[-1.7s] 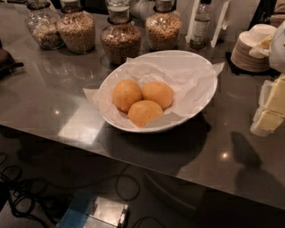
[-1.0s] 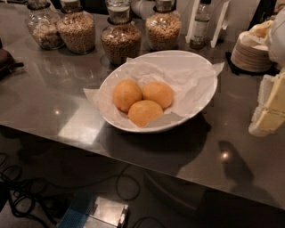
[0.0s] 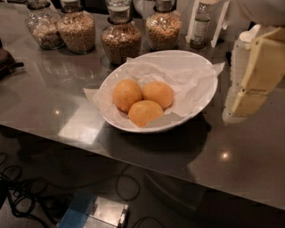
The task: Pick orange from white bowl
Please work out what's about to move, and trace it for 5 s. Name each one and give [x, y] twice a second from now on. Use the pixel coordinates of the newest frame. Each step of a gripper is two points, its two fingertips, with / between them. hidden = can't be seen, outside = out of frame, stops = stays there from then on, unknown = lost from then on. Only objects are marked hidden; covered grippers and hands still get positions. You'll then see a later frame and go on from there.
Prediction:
robot gripper: [232, 120]/[200, 1] [220, 90]/[196, 0] [181, 61]/[166, 0] [160, 78]/[146, 25] [139, 95]/[125, 50] [140, 111]/[127, 69] [137, 114]/[127, 77] [134, 113]/[127, 79] [137, 115]/[127, 77] [136, 114]/[126, 74] [132, 106]/[123, 69]

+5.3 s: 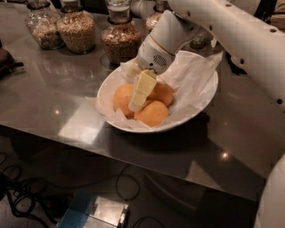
orange: [127, 100] [128, 100] [128, 99] [128, 99] [128, 100] [129, 100] [128, 100] [128, 100] [130, 101] [135, 93] [149, 84]
orange: [151, 114] [152, 114] [153, 114] [153, 114] [153, 114] [153, 114] [153, 114] [153, 114] [154, 115] [158, 116] [159, 116]
robot gripper: [134, 109]/[126, 74] [132, 114]/[129, 81] [131, 113]/[130, 82] [128, 116]/[128, 83] [127, 115]/[128, 85] [126, 113]/[128, 87] [125, 112]/[128, 87] [125, 112]/[128, 87] [126, 113]/[130, 88] [131, 107]/[139, 78] [145, 101]/[152, 64]

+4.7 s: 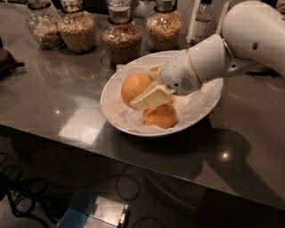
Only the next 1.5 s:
orange: [137, 90] [154, 81] [171, 72] [177, 117]
robot gripper: [133, 105]/[142, 74] [151, 100]/[157, 59] [168, 95]/[172, 45] [189, 146]/[165, 85]

